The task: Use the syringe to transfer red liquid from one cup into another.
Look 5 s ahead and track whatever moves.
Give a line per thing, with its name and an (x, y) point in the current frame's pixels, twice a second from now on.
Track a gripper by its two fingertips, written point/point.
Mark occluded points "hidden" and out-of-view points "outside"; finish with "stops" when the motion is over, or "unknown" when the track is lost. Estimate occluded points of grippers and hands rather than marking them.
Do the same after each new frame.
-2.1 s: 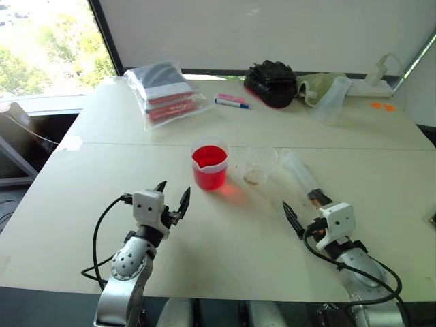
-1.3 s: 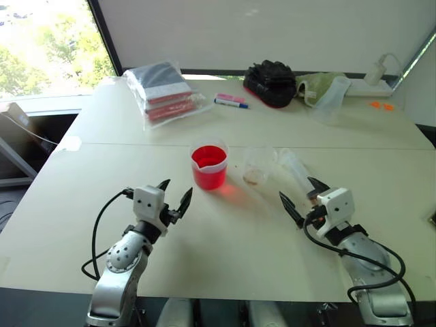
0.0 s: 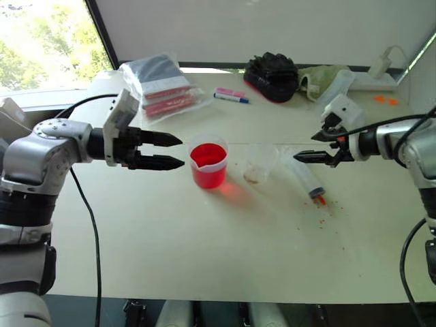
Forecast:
clear plastic syringe with orange tip: (302, 172) (302, 172) (302, 172) (308, 158) (303, 125) (248, 57) (209, 102) (197, 122) (195, 126) stops
left gripper: (183, 142)/(185, 163) (200, 133)/(200, 157) (206, 133)/(204, 158) (202, 129)/(202, 154) (195, 120)/(197, 143) (178, 96)/(184, 118) (173, 90)/(179, 111) (180, 87)/(187, 110) (187, 86)/(196, 106) (196, 89)/(198, 94) (196, 89)/(198, 94)
right gripper: (293, 157)/(311, 138) (287, 166)/(296, 131) (287, 173)/(288, 140) (294, 161)/(294, 129) (290, 128)/(294, 103) (232, 61)/(257, 57) (193, 108)/(218, 100) (184, 128)/(205, 118) (181, 132)/(202, 121) stops

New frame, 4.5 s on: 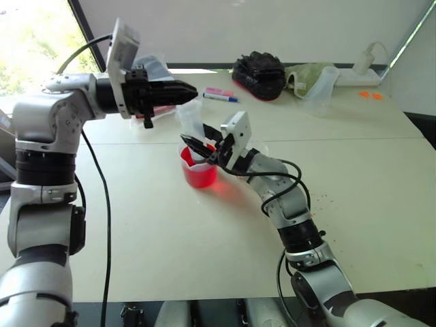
clear plastic syringe with orange tip: (193, 126) (193, 126) (194, 126) (195, 125) (196, 121) (197, 119) (197, 119) (193, 119) (187, 114) (212, 82) (239, 73)
left gripper: (196, 89)/(198, 94) (196, 89)/(198, 94) (197, 89)/(199, 93) (199, 86)/(201, 90) (200, 80)/(202, 84) (201, 77)/(203, 81) (201, 75)/(203, 79) (197, 64)/(203, 74) (187, 46)/(199, 63) (170, 57)/(185, 69) (182, 58)/(199, 67)
right gripper: (181, 135)/(200, 123) (180, 135)/(201, 124) (181, 135)/(201, 124) (182, 134)/(203, 124) (185, 133)/(205, 123) (186, 134)/(206, 124) (186, 133)/(206, 124) (182, 134)/(202, 123) (176, 128)/(197, 117) (197, 97)/(221, 91) (222, 87)/(247, 83)

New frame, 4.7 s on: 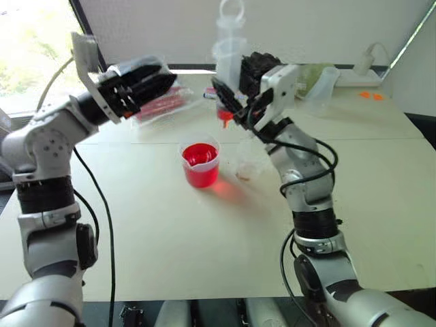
clear plastic syringe with orange tip: (229, 63) (245, 80) (261, 97) (259, 98) (257, 99) (255, 102) (254, 107) (254, 108) (255, 108) (256, 108) (281, 95)
left gripper: (161, 67)/(177, 76) (197, 52)/(213, 62) (232, 37)/(249, 47) (257, 40)/(275, 53) (268, 39)/(282, 50) (273, 45)/(280, 51) (274, 57)/(276, 61) (272, 63)/(275, 67) (272, 66)/(275, 70) (272, 67)/(275, 72) (264, 69)/(280, 80)
right gripper: (212, 78)/(238, 76) (229, 92)/(254, 89) (245, 106)/(270, 102) (243, 107)/(268, 102) (242, 108)/(266, 103) (240, 111)/(264, 106) (239, 113)/(263, 109) (238, 113)/(263, 108) (240, 112)/(263, 107) (240, 114)/(265, 108) (264, 97)/(290, 93)

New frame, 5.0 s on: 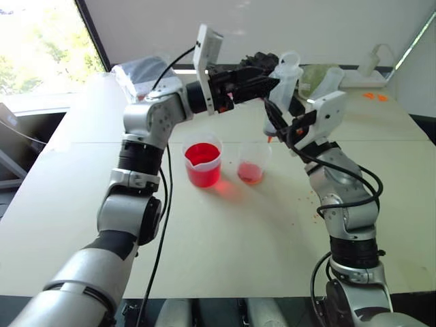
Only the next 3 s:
clear plastic syringe with orange tip: (281, 95) (276, 94) (294, 110) (310, 144) (304, 170) stops
left gripper: (264, 69)/(280, 80) (251, 60)/(270, 71) (218, 89)/(235, 103) (187, 130)/(201, 146) (183, 142)/(197, 159) (180, 144)/(194, 161) (171, 147)/(185, 165)
right gripper: (264, 97)/(290, 93) (260, 98)/(286, 93) (278, 113)/(302, 105) (296, 144)/(311, 122) (291, 168)/(296, 132) (288, 160)/(301, 131) (293, 157)/(310, 136)

